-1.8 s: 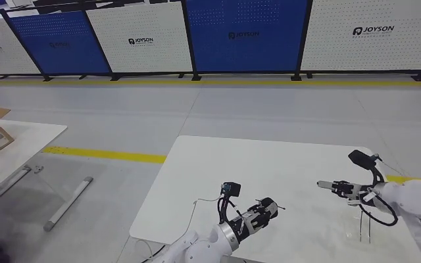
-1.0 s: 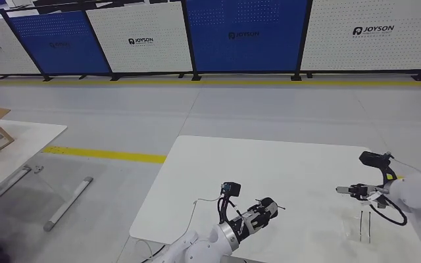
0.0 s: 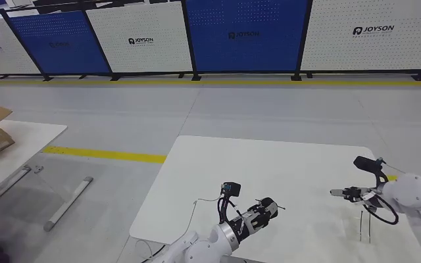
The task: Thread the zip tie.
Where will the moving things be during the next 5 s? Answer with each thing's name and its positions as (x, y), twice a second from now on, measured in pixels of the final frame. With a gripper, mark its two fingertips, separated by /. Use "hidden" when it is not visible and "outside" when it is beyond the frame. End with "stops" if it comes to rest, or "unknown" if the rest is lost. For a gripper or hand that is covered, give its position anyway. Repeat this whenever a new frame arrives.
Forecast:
robot's right gripper: (331, 192)/(369, 205) (329, 192)/(367, 206) (339, 203)/(378, 211) (334, 211)/(373, 215) (334, 211)/(371, 215) (345, 216)/(377, 223) (352, 221)/(371, 226) (353, 222)/(366, 225) (351, 222)/(366, 226) (350, 222)/(363, 225) (356, 223)/(356, 223)

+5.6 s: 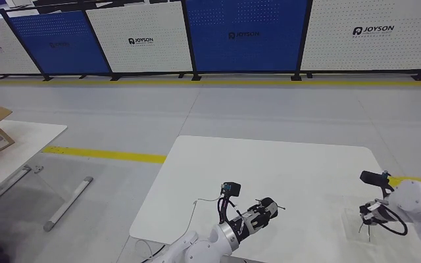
black zip tie: (270, 204) (270, 204) (270, 204) (271, 203) (271, 200) (264, 193) (256, 185) stops
black zip tie: (364, 220) (360, 219) (352, 212) (341, 203) (341, 203) (341, 203) (337, 203) (326, 202) (323, 198) (320, 198) (318, 199)
robot's left gripper: (279, 202)/(279, 202) (279, 202)/(279, 202) (279, 202)/(279, 202) (279, 202)/(279, 202) (277, 196)/(278, 196) (274, 195)/(275, 195) (263, 183)/(263, 183) stops
robot's right gripper: (361, 216)/(361, 216) (361, 214)/(361, 214) (350, 195)/(350, 195) (339, 196)/(339, 196) (339, 196)/(339, 196) (339, 196)/(339, 196) (338, 196)/(338, 196) (321, 193)/(321, 193) (324, 188)/(324, 188) (318, 192)/(319, 192) (318, 192)/(319, 192)

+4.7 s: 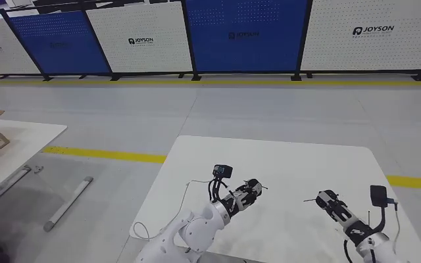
black zip tie: (256, 185) (257, 185) (264, 188) (269, 194) (272, 195) stops
black zip tie: (318, 199) (318, 199) (318, 199) (318, 199) (317, 204) (314, 206) (309, 205) (307, 206) (306, 209) (304, 208) (303, 203)
robot's left gripper: (263, 183)/(263, 183) (263, 183)/(263, 183) (269, 186)/(270, 186) (278, 195)/(279, 195) stops
robot's right gripper: (318, 192)/(319, 192) (318, 192)/(319, 192) (318, 192)/(319, 192) (318, 192)/(319, 192) (321, 191)/(322, 191) (306, 202)/(306, 203) (311, 198)/(311, 199) (306, 199)/(306, 199) (306, 202)/(306, 202) (312, 198)/(312, 198) (304, 196)/(304, 196)

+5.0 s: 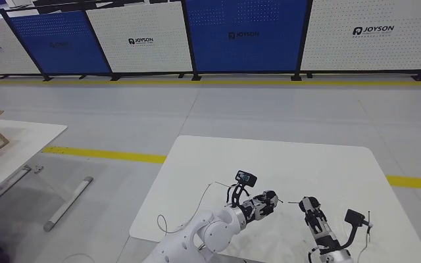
black zip tie: (303, 203) (299, 206) (301, 204) (299, 204) (298, 203) (295, 203) stops
robot's right gripper: (304, 196)/(304, 196) (300, 199)/(300, 199) (303, 197)/(303, 197) (299, 197)/(300, 197) (300, 197)/(300, 197) (297, 196)/(297, 196) stops

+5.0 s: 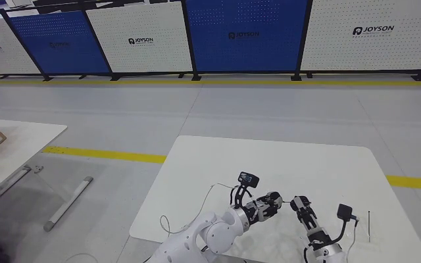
black zip tie: (293, 203) (292, 203) (291, 203) (291, 204) (290, 202) (289, 200) (288, 201) (288, 203) (285, 203) (283, 204) (282, 205)
robot's left gripper: (284, 197)/(285, 197) (285, 198)/(285, 198) (286, 198)/(287, 198) (288, 200)/(288, 200) (287, 199)/(288, 200) (279, 195)/(292, 200) (284, 197)/(285, 197) (283, 198)/(289, 200) (284, 200)/(292, 204) (280, 199)/(294, 207) (282, 198)/(287, 200)

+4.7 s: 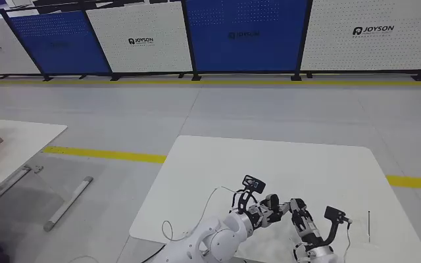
black zip tie: (278, 199) (278, 199) (278, 198) (278, 197) (276, 198) (276, 199) (276, 199) (276, 199) (274, 196) (269, 189) (266, 185)
black zip tie: (283, 204) (282, 205) (281, 206) (280, 206) (280, 206) (281, 205) (281, 204) (281, 204) (281, 200) (277, 191) (272, 188)
robot's left gripper: (280, 199)/(293, 206) (284, 199)/(286, 200) (283, 198)/(285, 199) (279, 195)/(284, 197) (281, 198)/(284, 199) (281, 198)/(284, 199) (282, 199)/(285, 200) (285, 200)/(285, 200) (282, 197)/(283, 197) (274, 183)/(274, 183) (269, 180)/(269, 180)
robot's right gripper: (291, 198)/(291, 198) (292, 198)/(292, 198) (290, 199)/(290, 199) (289, 200)/(289, 200) (290, 200)/(291, 200) (292, 199)/(292, 199) (292, 198)/(292, 198) (292, 199)/(292, 199) (290, 198)/(292, 199) (287, 202)/(301, 207) (286, 202)/(305, 207)

